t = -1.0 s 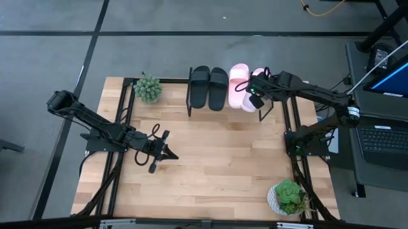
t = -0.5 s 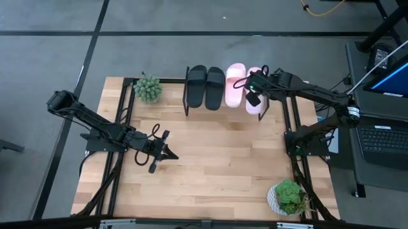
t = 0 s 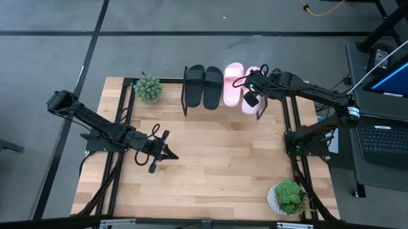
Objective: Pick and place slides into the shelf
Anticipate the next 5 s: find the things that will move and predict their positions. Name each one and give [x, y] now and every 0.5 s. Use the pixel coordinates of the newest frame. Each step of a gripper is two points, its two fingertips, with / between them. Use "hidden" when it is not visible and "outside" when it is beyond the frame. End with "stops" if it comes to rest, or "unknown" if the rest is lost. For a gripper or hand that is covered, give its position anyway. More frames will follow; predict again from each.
robot's left gripper: [179, 159]/[179, 159] [179, 159]/[179, 159] [179, 159]/[179, 159] [179, 159]/[179, 159] [179, 159]/[179, 159] [179, 159]/[179, 159] [179, 159]/[179, 159] [180, 154]/[180, 154] [181, 150]/[181, 150] [172, 136]/[172, 136] [164, 127]/[164, 127]
robot's right gripper: [258, 85]/[258, 85] [256, 87]/[258, 86] [253, 82]/[253, 82] [263, 91]/[263, 90] [261, 88]/[261, 88] [255, 82]/[255, 82] [257, 79]/[258, 79] [246, 92]/[246, 92] [228, 131]/[228, 131] [233, 138]/[233, 137] [240, 135]/[240, 135]

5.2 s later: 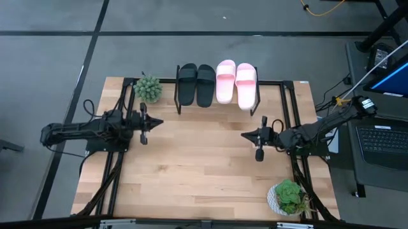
robot's left gripper: [164, 122]/[164, 122] [164, 115]/[164, 115] [162, 111]/[162, 111] stops
robot's right gripper: [241, 135]/[241, 135] [243, 135]/[243, 134] [250, 133]/[250, 133] [253, 133]/[253, 133] [253, 136]/[253, 136] [253, 141]/[253, 141] [253, 142]/[253, 142] [253, 141]/[253, 140] [254, 134]/[254, 133] [258, 143]/[258, 142] [258, 142]/[258, 141]

